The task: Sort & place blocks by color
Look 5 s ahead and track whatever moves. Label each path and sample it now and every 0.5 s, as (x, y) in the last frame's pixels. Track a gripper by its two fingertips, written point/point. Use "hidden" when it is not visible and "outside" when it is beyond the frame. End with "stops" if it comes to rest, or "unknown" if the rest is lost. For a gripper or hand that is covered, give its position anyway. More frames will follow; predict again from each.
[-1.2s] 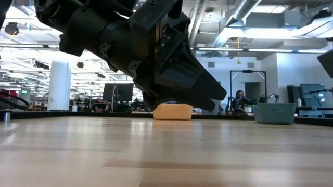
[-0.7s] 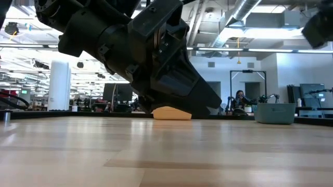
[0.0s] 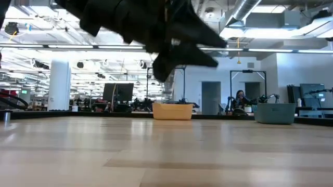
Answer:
robot's left gripper: (218, 66)/(226, 50) (204, 7)/outside outside outside (143, 18)/(143, 18) (150, 26)/(150, 26) (127, 34)/(127, 34) (110, 29)/(109, 29) (99, 17)/(99, 17) (93, 33)/(93, 33) (93, 48)/(93, 48)
robot's right gripper: outside outside outside/(255, 9) outside outside outside (255, 13)/(255, 13) (271, 8)/(271, 8) (275, 11)/(275, 11) (276, 13)/(276, 13) (270, 27)/(270, 27)

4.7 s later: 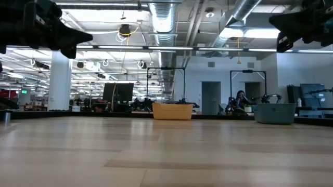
robot's left gripper: (92, 37)/(92, 37) (92, 53)/(92, 52) (89, 50)/(89, 50) stops
robot's right gripper: (272, 17)/(272, 18) (269, 31)/(269, 32) (270, 30)/(270, 30) (276, 25)/(276, 25) (274, 34)/(272, 36) (274, 40)/(272, 42) stops

